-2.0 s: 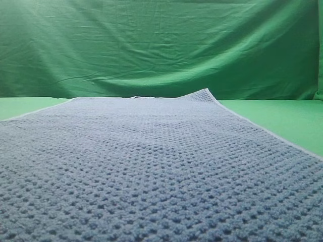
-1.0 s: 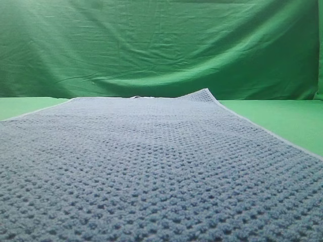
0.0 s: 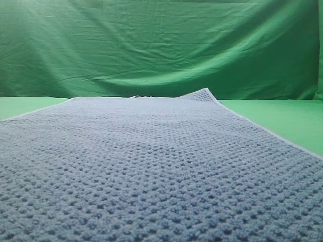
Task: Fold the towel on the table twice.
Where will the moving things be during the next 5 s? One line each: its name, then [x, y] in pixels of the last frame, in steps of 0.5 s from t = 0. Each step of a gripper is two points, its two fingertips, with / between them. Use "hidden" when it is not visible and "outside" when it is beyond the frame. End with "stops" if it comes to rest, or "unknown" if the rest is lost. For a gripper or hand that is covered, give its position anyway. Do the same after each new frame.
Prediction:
blue knitted towel: [156, 170] [156, 170] [156, 170] [156, 170] [156, 170] [156, 170] [156, 170] [156, 170] [156, 170] [158, 168] [151, 131]
left gripper: outside outside outside outside [3, 55]/[8, 53] [13, 87]/[21, 86] [5, 98]/[39, 101] [2, 107]/[46, 110] [5, 116]/[45, 117] [23, 108]/[33, 109] [28, 91]/[35, 92]
right gripper: outside outside outside outside [258, 50]/[265, 52] [241, 94]/[248, 94] [224, 111]/[259, 112] [216, 115]/[259, 117] [215, 116]/[248, 117] [221, 104]/[228, 103] [216, 79]/[223, 78]

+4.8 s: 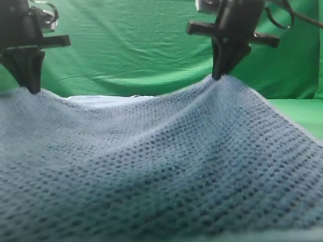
blue knitted towel: [160, 164] [133, 65] [139, 59] [143, 55] [148, 55] [158, 59] [161, 60] [159, 71] [161, 91] [161, 110] [162, 121]
left gripper: [28, 91]/[35, 92] outside outside outside outside outside outside outside [0, 35]/[5, 33] [21, 67]/[28, 66] [19, 87]/[48, 83]
right gripper: [216, 79]/[223, 78] outside outside outside outside outside outside outside [293, 27]/[301, 28] [259, 58]/[266, 57] [234, 76]/[263, 75]

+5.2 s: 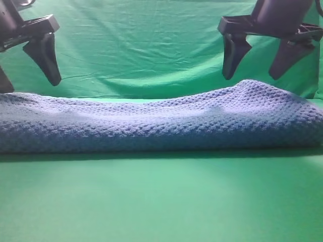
left gripper: [9, 92]/[56, 84] [7, 8]/[29, 1] outside outside outside outside outside outside outside outside outside

